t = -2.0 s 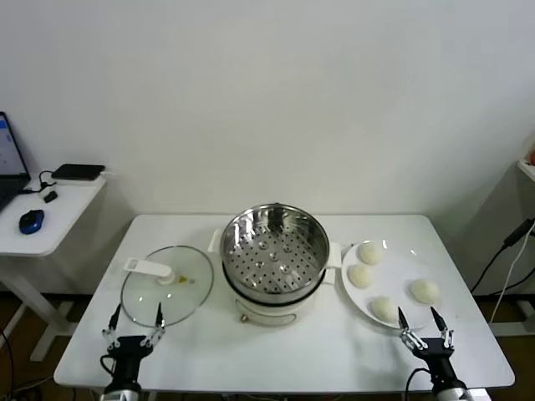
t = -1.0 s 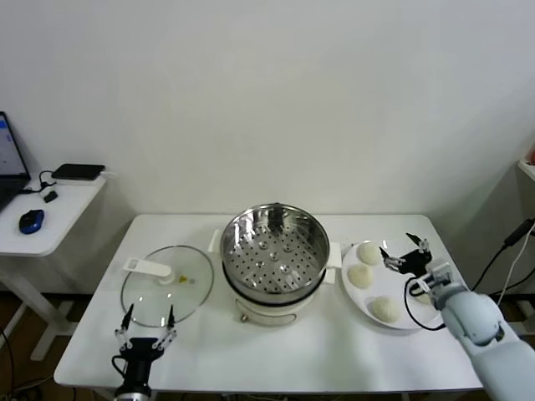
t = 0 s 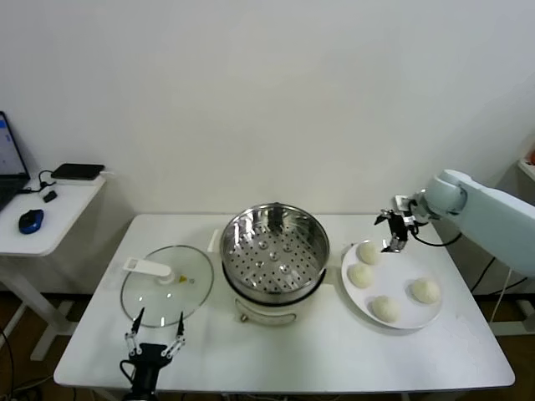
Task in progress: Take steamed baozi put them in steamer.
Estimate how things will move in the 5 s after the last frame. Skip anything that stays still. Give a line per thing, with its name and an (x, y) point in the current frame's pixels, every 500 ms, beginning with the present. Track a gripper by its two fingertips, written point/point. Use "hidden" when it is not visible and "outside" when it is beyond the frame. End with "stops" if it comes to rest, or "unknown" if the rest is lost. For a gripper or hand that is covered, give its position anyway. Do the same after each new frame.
white baozi: (369, 252) (369, 252) (369, 252) (369, 252) (368, 252) (369, 250) (352, 242) (322, 230) (292, 219) (283, 228) (279, 233)
robot's right gripper: (379, 223)/(388, 250) (380, 225)/(389, 251) (374, 232)/(381, 257) (371, 236)/(378, 261) (371, 239)/(377, 261) (374, 237)/(379, 256) (365, 212)/(374, 231) (318, 186)/(335, 203) (275, 208)/(298, 218) (273, 221)/(295, 227) (268, 223)/(290, 230)

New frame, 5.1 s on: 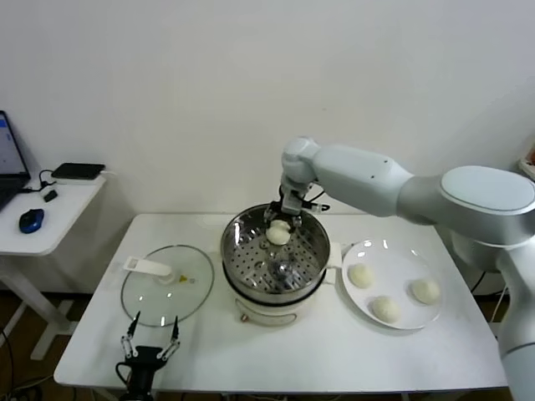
white baozi: (360, 276) (360, 276) (360, 276) (360, 276) (360, 275) (360, 275) (359, 272) (365, 250) (338, 226) (280, 230) (261, 250)
robot's right gripper: (267, 223)/(292, 230) (289, 197)/(315, 214) (355, 203)/(370, 229) (368, 241)/(376, 268) (363, 256)/(369, 283) (363, 259)/(369, 284) (364, 258)/(369, 278) (369, 230)/(375, 250) (331, 210)/(336, 233) (277, 222)/(281, 245) (262, 238)/(264, 260)

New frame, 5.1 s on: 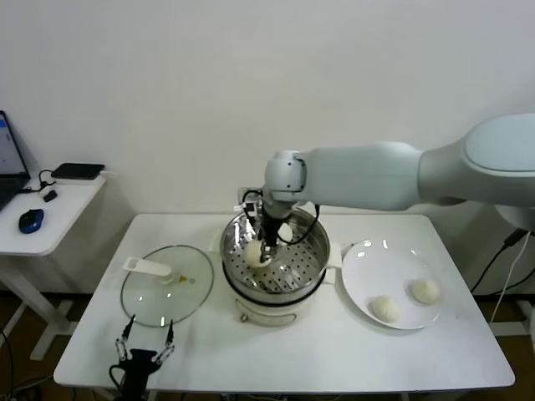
white baozi: (385, 308) (385, 308) (385, 308) (385, 308) (385, 308) (385, 308) (385, 308) (384, 304) (370, 281) (342, 251) (301, 248)
robot's right gripper: (260, 239)/(262, 260) (258, 235)/(259, 261) (299, 213)/(305, 241) (370, 238)/(381, 267) (384, 269)/(395, 299) (383, 289)/(394, 319) (383, 293)/(394, 322) (383, 292)/(391, 315) (371, 264)/(383, 287) (332, 234)/(353, 255) (283, 240)/(309, 255)

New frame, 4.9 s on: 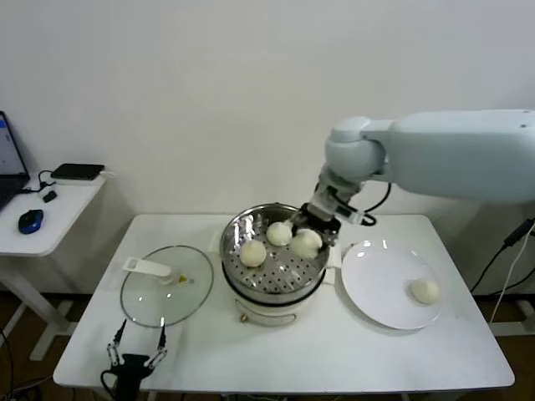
white baozi: (306, 243) (279, 266) (274, 277) stops
robot's right gripper: (292, 235)/(317, 251) (267, 257)/(292, 270) (261, 268)/(287, 282) (280, 239)/(310, 258) (347, 217)/(370, 243) (400, 233)/(418, 261) (421, 253)/(438, 280) (425, 266)/(440, 293) (424, 272)/(438, 299) (425, 276)/(437, 298) (420, 269)/(430, 288)

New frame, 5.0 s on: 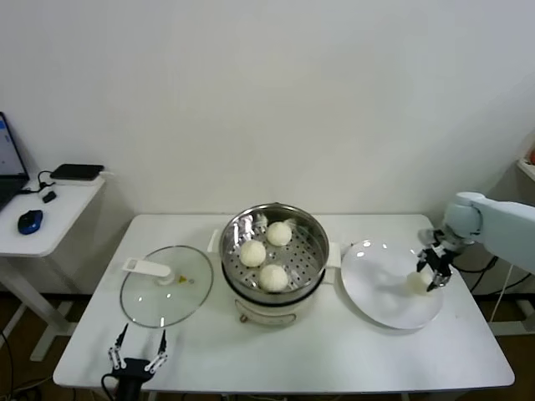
white baozi: (420, 282) (384, 238) (345, 236) (313, 236) (309, 244) (305, 252) (302, 258) stops
robot's right gripper: (420, 269)/(430, 288) (385, 224)/(394, 244) (339, 206)/(346, 228) (315, 225)/(321, 247) (305, 242)/(311, 264) (305, 225)/(310, 255) (323, 198)/(322, 230) (343, 184)/(324, 210) (358, 182)/(329, 199) (403, 272)/(371, 279) (417, 306)/(383, 309)

